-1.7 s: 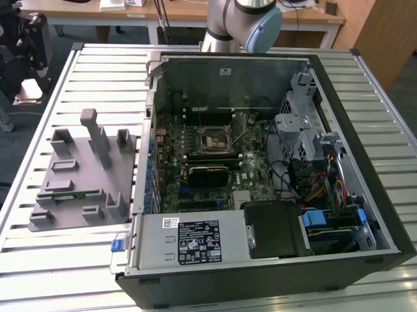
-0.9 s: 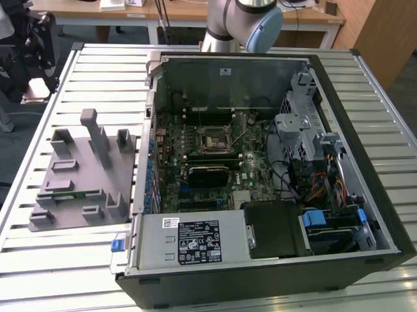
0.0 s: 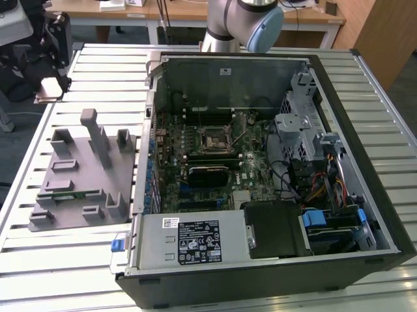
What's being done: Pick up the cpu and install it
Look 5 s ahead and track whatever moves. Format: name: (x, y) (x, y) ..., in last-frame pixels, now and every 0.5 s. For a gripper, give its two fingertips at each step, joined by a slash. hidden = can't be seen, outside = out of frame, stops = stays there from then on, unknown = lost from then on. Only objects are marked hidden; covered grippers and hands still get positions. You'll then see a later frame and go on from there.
silver square CPU: (50, 90) (57, 90) (65, 90) (72, 90) (80, 89) (87, 89) (95, 89) (103, 88) (112, 88) (122, 88) (132, 88)
black two-finger gripper: (36, 92)/(66, 88) (44, 91)/(73, 88) (51, 90)/(80, 88) (58, 90)/(87, 88) (66, 89)/(95, 88) (74, 89)/(102, 88) (82, 88)/(110, 88) (90, 88)/(118, 88) (100, 88)/(127, 87) (109, 88)/(137, 87) (119, 87)/(147, 87)

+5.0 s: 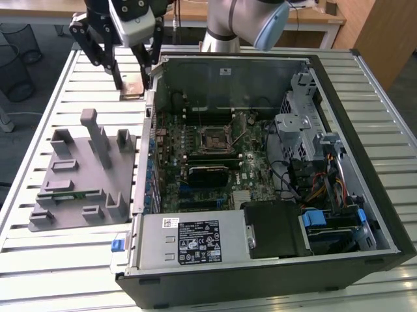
silver square CPU: (132, 88) (140, 87) (148, 87) (154, 87) (160, 87) (166, 87) (173, 87) (180, 87) (187, 87) (194, 87) (200, 87)
black two-finger gripper: (119, 87)/(147, 87) (127, 87)/(155, 87) (135, 87)/(162, 86) (141, 87)/(168, 86) (147, 87)/(174, 86) (153, 87)/(180, 86) (160, 87)/(187, 86) (167, 87)/(194, 86) (174, 87)/(201, 86) (181, 87)/(208, 86) (187, 87)/(214, 86)

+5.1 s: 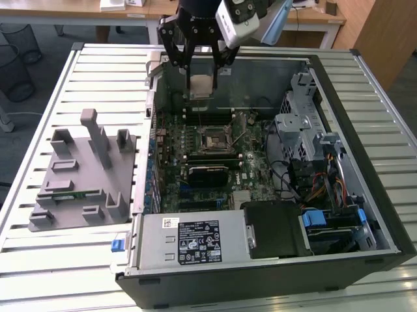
silver square CPU: (201, 87) (206, 87) (209, 87) (212, 86) stops
black two-finger gripper: (188, 87)/(215, 86) (193, 87)/(220, 86) (196, 87)/(223, 86) (199, 86)/(225, 86) (199, 86)/(226, 87) (200, 86)/(226, 88) (200, 85)/(226, 89) (201, 85)/(226, 90) (201, 84)/(226, 92) stops

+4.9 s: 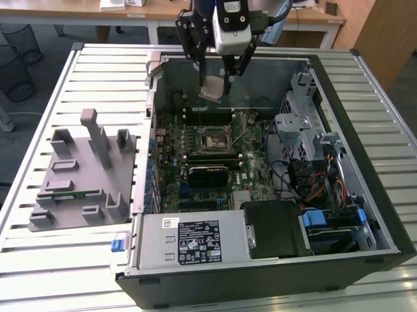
black two-finger gripper: (201, 84)/(226, 94) (202, 83)/(226, 95) (202, 83)/(225, 95) (203, 83)/(225, 96) (204, 83)/(225, 97) (205, 83)/(225, 98) (206, 83)/(225, 99) (207, 83)/(224, 100) stops

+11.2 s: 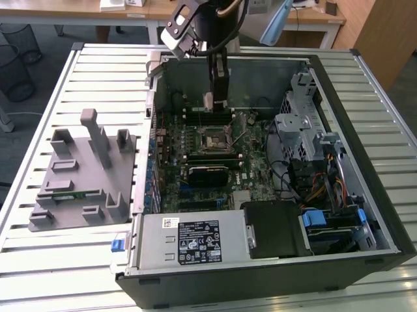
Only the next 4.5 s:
silver square CPU: (216, 101) (216, 102) (216, 103) (216, 103) (216, 104) (217, 106) (217, 108) (217, 110) (217, 112) (217, 113)
black two-finger gripper: (216, 91)/(218, 112) (216, 92)/(218, 112) (216, 92)/(218, 113) (217, 93)/(218, 113) (217, 94)/(218, 114) (218, 96)/(218, 116) (218, 98)/(218, 117) (218, 100)/(218, 119) (218, 102)/(218, 121) (218, 104)/(218, 122)

